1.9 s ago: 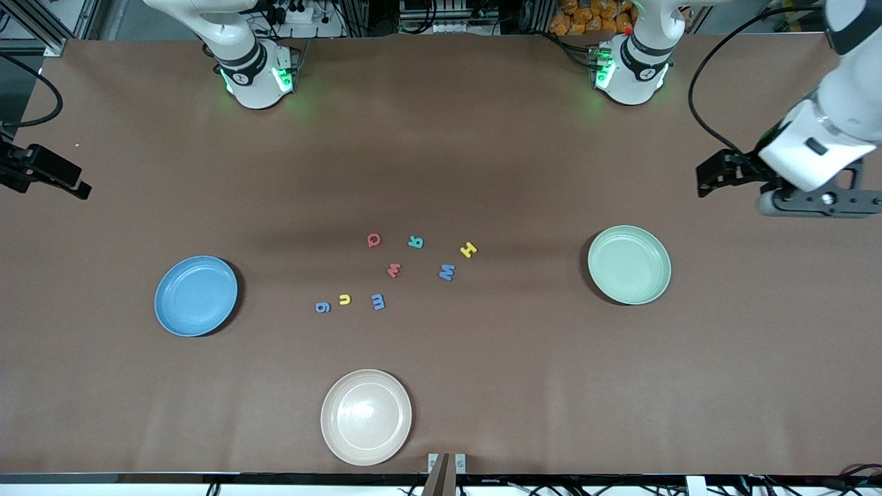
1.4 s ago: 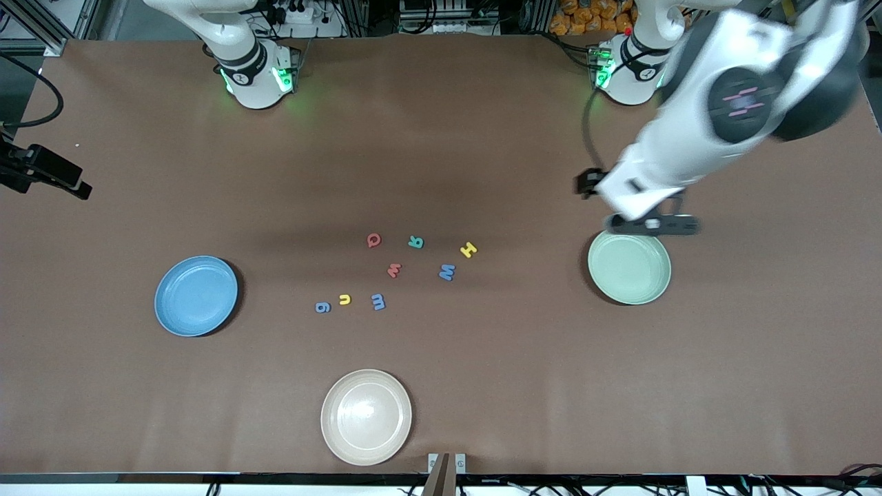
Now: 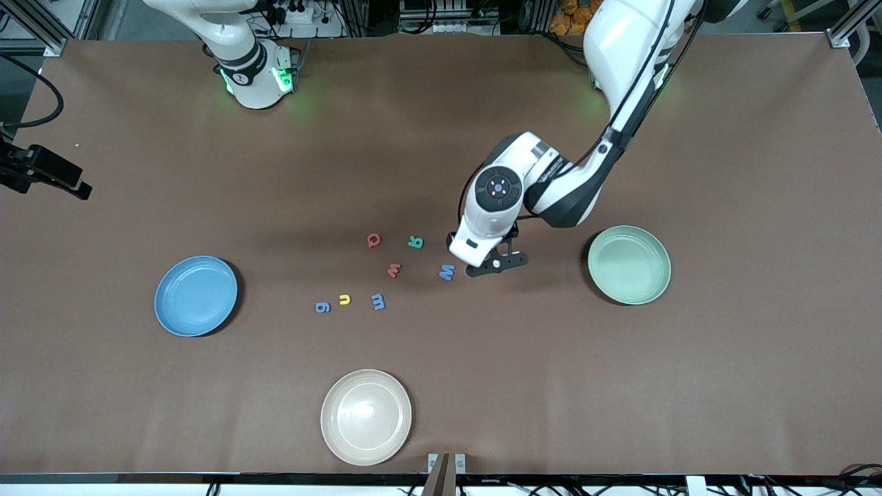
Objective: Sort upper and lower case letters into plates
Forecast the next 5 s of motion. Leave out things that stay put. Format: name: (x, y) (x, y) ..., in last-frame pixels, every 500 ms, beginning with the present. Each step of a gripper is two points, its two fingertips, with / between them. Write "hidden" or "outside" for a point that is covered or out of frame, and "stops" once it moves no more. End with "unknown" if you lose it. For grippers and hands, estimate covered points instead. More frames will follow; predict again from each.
robot's left gripper: (461, 249)/(497, 240) (458, 259)/(487, 238) (457, 257)/(481, 233) (456, 253)/(477, 233) (456, 253)/(476, 234) (457, 254)/(477, 237) (461, 251)/(470, 243) (461, 252)/(470, 244) (479, 258)/(489, 251) (520, 249)/(532, 243) (597, 242)/(610, 240)
robot's right gripper: (34, 189)/(89, 195) (34, 189)/(89, 195) (34, 189)/(89, 195) (33, 190)/(88, 196) (30, 197)/(86, 203) (34, 199)/(89, 204) (74, 227)/(129, 228) (114, 256)/(166, 256) (151, 274)/(198, 275) (224, 299)/(268, 297) (259, 319)/(297, 320)

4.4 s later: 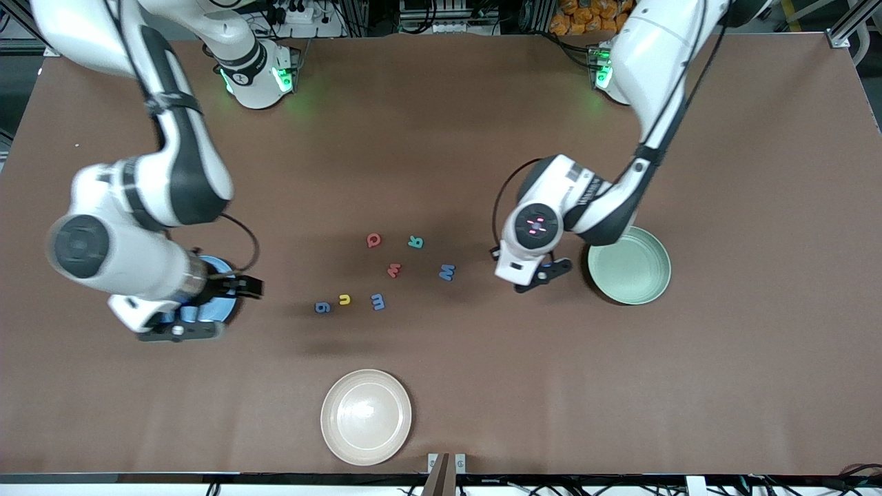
robot's left gripper: (510, 249)/(522, 244) (584, 243)/(597, 239) (608, 241)/(626, 240) (586, 240)/(623, 237) (527, 243)/(560, 229) (478, 252)/(503, 228) (457, 271)/(468, 239) (447, 282)/(452, 250) (447, 285)/(452, 254) (446, 283)/(451, 253) (444, 279)/(448, 260)
robot's right gripper: (212, 297)/(256, 294) (256, 318)/(295, 319) (278, 317)/(315, 321) (294, 313)/(330, 315) (295, 312)/(330, 314) (298, 311)/(333, 313) (299, 310)/(334, 312) (299, 309)/(335, 310) (309, 308)/(331, 309) (308, 310)/(322, 311) (256, 317)/(271, 317)

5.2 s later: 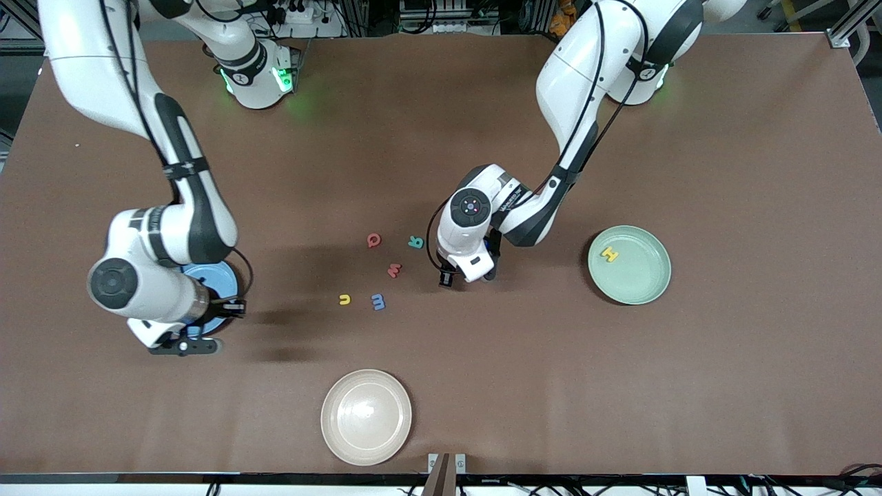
robot's left gripper: (444, 278)/(447, 262) (455, 282)/(458, 267) (507, 274)/(514, 259) (591, 258)/(604, 248) (642, 251)/(660, 245) (598, 254)/(630, 238) (539, 238)/(567, 216) (492, 253)/(507, 220) (450, 255)/(457, 221) (431, 256)/(434, 222) (423, 261)/(426, 228)
robot's right gripper: (225, 314)/(241, 313) (197, 302)/(212, 300) (186, 303)/(216, 297) (239, 302)/(277, 294) (300, 296)/(337, 291) (318, 300)/(354, 296) (327, 299)/(362, 295) (327, 298)/(362, 296) (327, 299)/(360, 297) (340, 302)/(350, 301) (324, 313)/(334, 313)

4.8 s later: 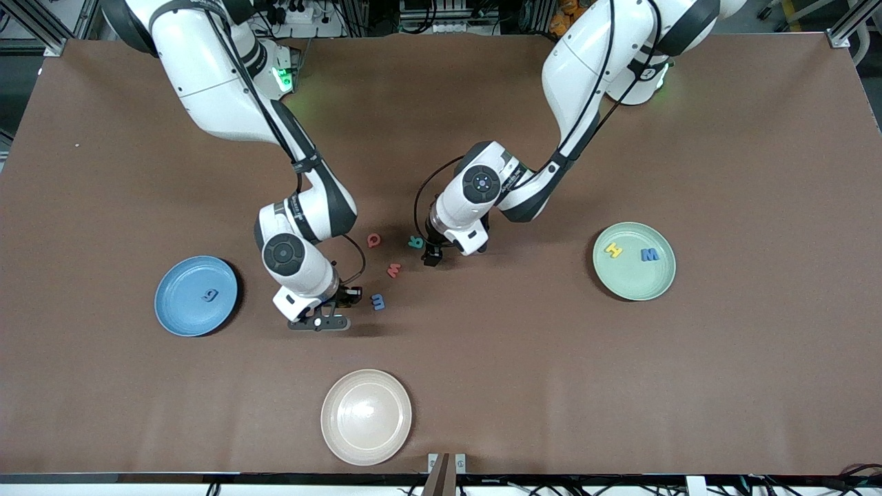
teal letter R: (415, 242) (415, 242) (415, 242) (415, 242) (415, 242) (416, 245) (432, 253) (480, 251) (567, 240) (625, 231) (631, 237)
robot's left gripper: (425, 258)/(427, 225) (417, 261)/(422, 229) (413, 258)/(420, 228) (412, 254)/(416, 236) (412, 251)/(414, 241) (413, 253)/(415, 243) (422, 262)/(424, 252) (470, 264)/(475, 254) (557, 239)/(567, 232) (641, 235)/(652, 232) (625, 233)/(638, 229)
robot's right gripper: (337, 304)/(348, 304) (274, 327)/(285, 327) (193, 309)/(204, 308) (175, 301)/(193, 299) (195, 311)/(232, 303) (225, 310)/(262, 304) (270, 306)/(307, 304) (315, 289)/(350, 295) (367, 264)/(399, 276) (368, 267)/(399, 281) (374, 265)/(405, 280)

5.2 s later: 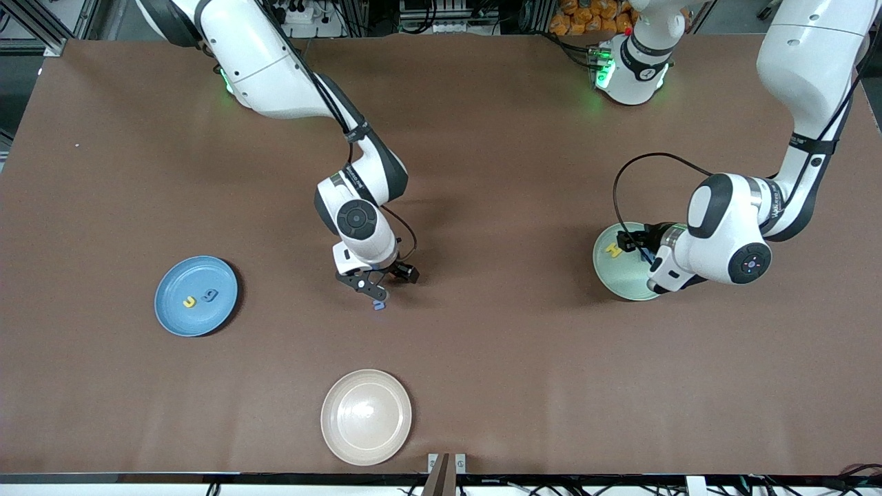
robot's left gripper: (621, 235)/(644, 228) (607, 236)/(642, 227) (561, 233)/(596, 219) (534, 241)/(568, 225) (473, 244)/(505, 225) (419, 250)/(441, 225) (392, 256)/(406, 227) (371, 255)/(378, 225) (373, 251)/(377, 221) stops
robot's right gripper: (377, 263)/(407, 278) (381, 261)/(410, 275) (394, 269)/(403, 274) (382, 279)/(391, 283) (284, 303)/(295, 306) (210, 308)/(222, 308) (196, 305)/(213, 305) (185, 305)/(223, 304) (189, 304)/(226, 303) stops

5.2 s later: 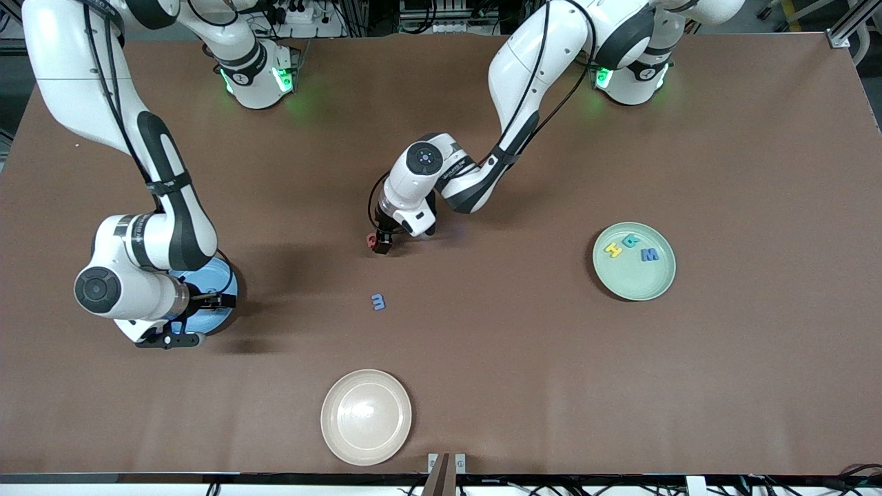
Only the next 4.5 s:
red letter Q: (373, 240) (373, 240) (373, 240) (373, 240) (373, 240) (373, 240) (372, 242) (372, 242) (377, 249) (394, 259)
robot's left gripper: (376, 249)/(377, 222) (376, 250)/(375, 222) (372, 249)/(371, 222) (371, 248)/(370, 225) (369, 247)/(369, 228) (370, 249)/(371, 231) (371, 250)/(372, 234) (371, 249)/(371, 237) (376, 256)/(376, 243) (392, 264)/(393, 250)

